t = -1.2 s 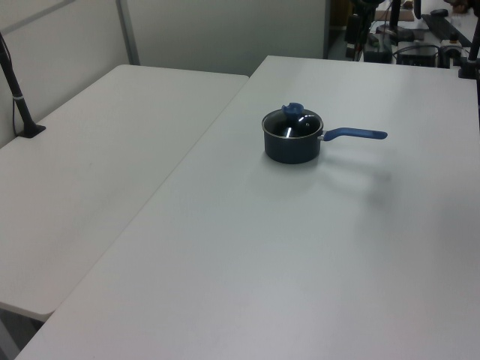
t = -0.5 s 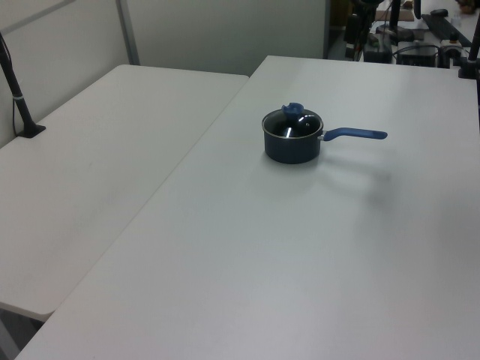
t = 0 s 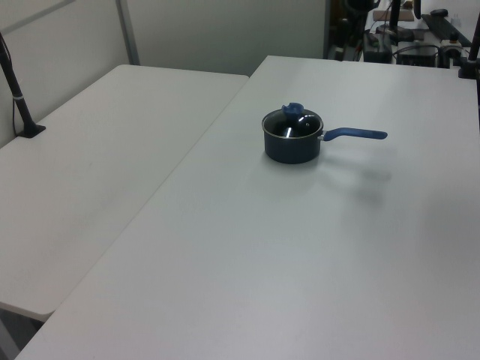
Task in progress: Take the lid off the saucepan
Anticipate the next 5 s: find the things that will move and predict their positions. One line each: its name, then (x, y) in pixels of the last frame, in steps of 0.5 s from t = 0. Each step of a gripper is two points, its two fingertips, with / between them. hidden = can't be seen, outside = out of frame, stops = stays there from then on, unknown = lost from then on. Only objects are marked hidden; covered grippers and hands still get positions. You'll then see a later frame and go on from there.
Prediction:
glass lid with blue knob: (293, 122) (293, 122) (293, 122) (293, 122) (293, 122) (293, 122) (293, 122) (294, 122) (303, 115) (341, 99) (384, 106)
gripper: (352, 47)/(339, 60) (319, 72)/(300, 82) (311, 96)/(289, 105) (306, 105)/(283, 113) (301, 111)/(283, 118) (299, 107)/(282, 113) (299, 107)/(283, 112) (299, 107)/(283, 113) (303, 102)/(288, 109) (342, 78)/(331, 88) (382, 82)/(378, 91)

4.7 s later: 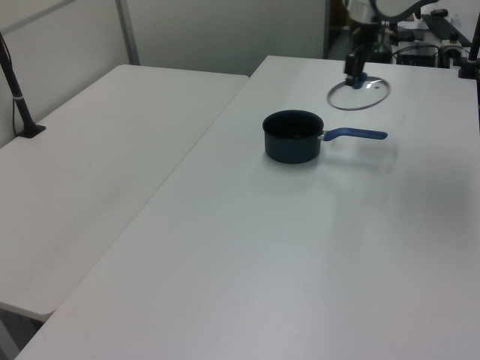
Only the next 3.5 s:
glass lid with blue knob: (359, 92) (395, 112) (385, 127) (372, 138) stops
gripper: (358, 75)/(350, 85) (391, 93)/(387, 102) (387, 113)/(384, 120) (373, 123)/(370, 131) (371, 114)/(364, 124) (378, 44)/(364, 51) (392, 34)/(377, 46) (369, 41)/(357, 56)

